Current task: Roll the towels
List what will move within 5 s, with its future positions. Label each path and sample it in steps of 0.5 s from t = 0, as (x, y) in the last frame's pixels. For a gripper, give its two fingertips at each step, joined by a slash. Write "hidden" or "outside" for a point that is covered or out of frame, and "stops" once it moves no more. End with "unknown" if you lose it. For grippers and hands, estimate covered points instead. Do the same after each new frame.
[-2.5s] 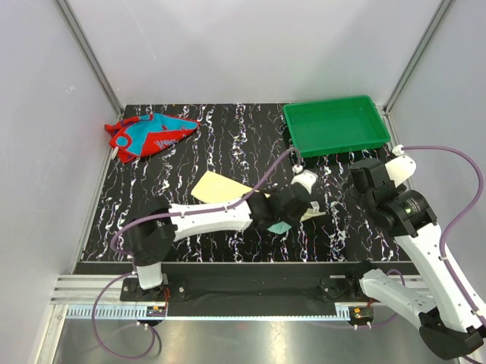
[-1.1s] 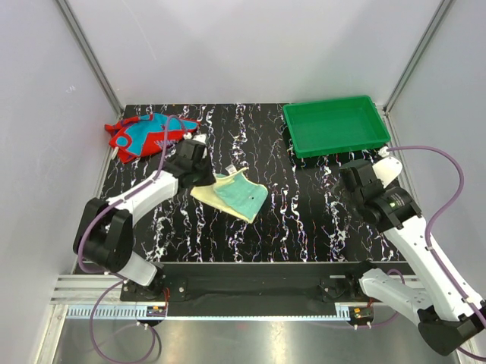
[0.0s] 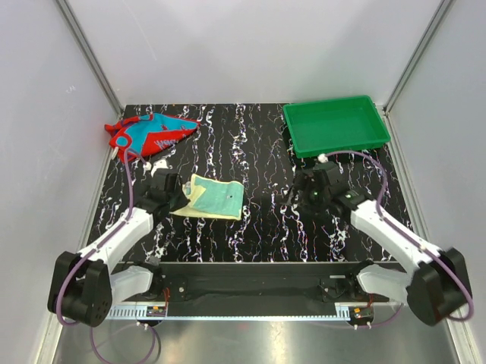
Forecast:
robot's left gripper: (184, 199)/(185, 198) (184, 203)/(184, 203) (183, 206)/(183, 206) (179, 200)/(180, 200) (186, 210)/(187, 209) (172, 208)/(191, 199) (182, 185)/(195, 180) (190, 192)/(203, 187) (198, 191)/(198, 191) (182, 188)/(194, 185) (191, 185)/(219, 185)
robot's right gripper: (282, 201)/(302, 209) (253, 200)/(266, 205) (238, 198)/(242, 200) (243, 201)/(243, 201) (252, 203)/(255, 203) (253, 201)/(270, 204) (264, 208)/(271, 209) (263, 208)/(270, 210) (264, 209)/(271, 210) (265, 210)/(272, 212) (279, 208)/(291, 211)

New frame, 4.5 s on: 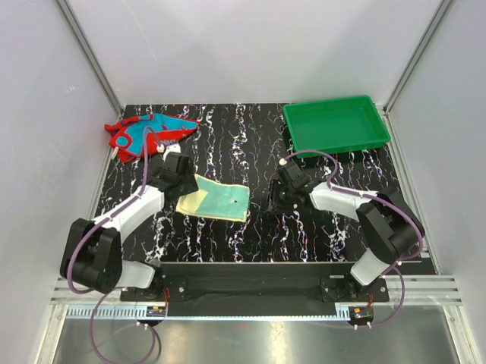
yellow and teal towel: (214, 199) (214, 200) (213, 200) (214, 200) (215, 200) (216, 204) (233, 212) (233, 215) (228, 215) stops
robot's left gripper: (181, 188)/(194, 185) (192, 185)/(219, 185) (236, 203)/(257, 213) (239, 209)/(253, 215) (242, 213)/(244, 214) (247, 218)/(247, 218) (257, 228)/(258, 228) (254, 234)/(254, 234) (245, 231)/(245, 231) stops
robot's right gripper: (265, 210)/(272, 212) (279, 208)/(291, 211) (300, 209)/(313, 213) (306, 216)/(319, 221) (306, 217)/(319, 222) (309, 217)/(323, 223) (308, 214)/(324, 219) (286, 210)/(299, 215) (272, 212)/(283, 215) (261, 216)/(270, 218) (251, 221)/(255, 222)

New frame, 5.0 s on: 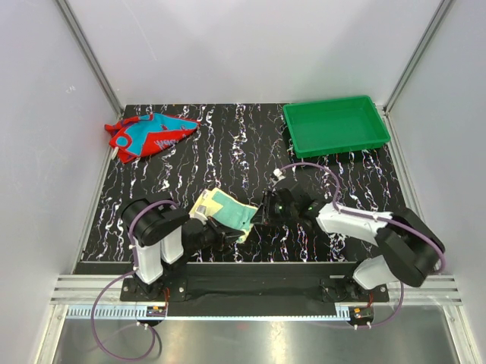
yellow and teal towel: (225, 215) (225, 215) (227, 213) (230, 212) (231, 212) (230, 210) (228, 209) (227, 208) (232, 206) (250, 214) (249, 216)
robot's left gripper: (244, 232)/(244, 232) (244, 232)/(244, 232) (244, 233)/(244, 232) (245, 231)/(245, 231) (245, 232)/(245, 232) (245, 229)/(245, 229) (244, 227)/(244, 227) (243, 227)/(243, 227) (244, 230)/(246, 222) (251, 227)/(254, 219) (251, 199)/(263, 200)
robot's right gripper: (252, 221)/(255, 221) (241, 214)/(244, 215) (247, 220)/(249, 220) (260, 215)/(262, 215) (291, 208)/(295, 208) (267, 218)/(279, 219) (250, 221)/(261, 222) (247, 221)/(249, 221) (254, 218)/(255, 218) (268, 226)/(270, 226) (271, 227)/(273, 226)

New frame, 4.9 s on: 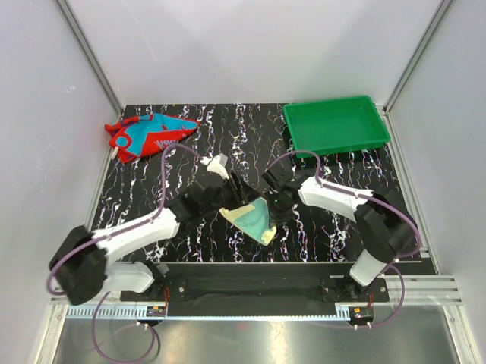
yellow and teal towel: (250, 216) (248, 214) (248, 214) (248, 214) (250, 209) (253, 207) (255, 208) (255, 208) (262, 208) stops
robot's left gripper: (249, 198)/(259, 195) (254, 226)/(267, 234) (270, 230)/(282, 242) (268, 236)/(278, 247) (268, 233)/(278, 240) (264, 229)/(280, 241) (256, 226)/(271, 239) (269, 237)/(269, 237) (272, 233)/(272, 233) (269, 235)/(269, 235) (267, 230)/(267, 229)
robot's right gripper: (271, 226)/(273, 226) (271, 227)/(273, 227) (272, 228)/(273, 228) (272, 228)/(273, 228) (273, 227)/(275, 227) (273, 226)/(275, 226) (277, 228)/(278, 228) (278, 228)/(280, 227) (282, 217)/(302, 216) (290, 193)/(310, 196) (281, 219)/(293, 225)

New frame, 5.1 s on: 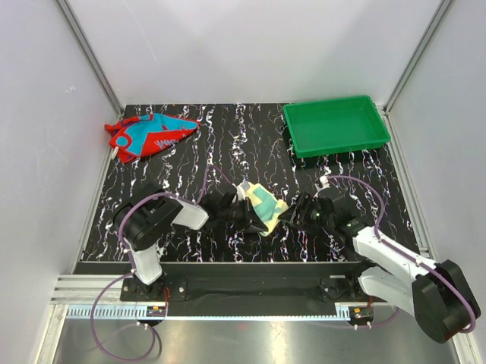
yellow and teal towel: (264, 209) (265, 209) (265, 209) (267, 212) (261, 211) (261, 211) (262, 212) (272, 217) (276, 221) (269, 220) (266, 219)
robot's left gripper: (267, 229)/(267, 229) (269, 229)/(270, 229) (263, 229)/(269, 225) (256, 213)/(276, 224) (273, 229)/(289, 249) (278, 232)/(288, 245) (281, 234)/(284, 237) (281, 236)/(283, 238) (278, 239)/(280, 240) (268, 234)/(270, 234) (270, 234)/(271, 233)
robot's right gripper: (279, 217)/(291, 223) (274, 218)/(281, 222) (275, 219)/(276, 220) (284, 222)/(286, 223) (285, 226)/(286, 226) (285, 227)/(286, 227) (286, 227)/(289, 227) (301, 199)/(326, 205) (305, 207)/(328, 215) (285, 223)/(301, 233) (275, 225)/(287, 232)

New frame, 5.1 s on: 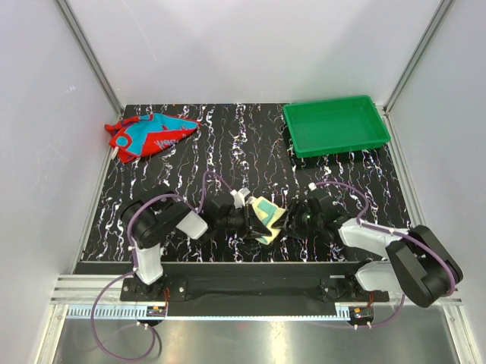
robot's left gripper: (270, 234)/(271, 233) (267, 234)/(269, 232) (253, 229)/(267, 230) (267, 227)/(283, 238) (273, 230)/(287, 243) (274, 238)/(278, 241) (274, 239)/(278, 243) (268, 244)/(272, 247) (261, 234)/(264, 234) (267, 237)/(269, 236) (262, 238)/(267, 236)
robot's right gripper: (273, 226)/(282, 232) (273, 226)/(273, 226) (278, 224)/(279, 224) (281, 227)/(281, 227) (280, 228)/(281, 228) (281, 230)/(281, 230) (274, 225)/(291, 227) (292, 196)/(315, 201) (278, 217)/(296, 223) (265, 224)/(280, 230) (266, 229)/(271, 231)

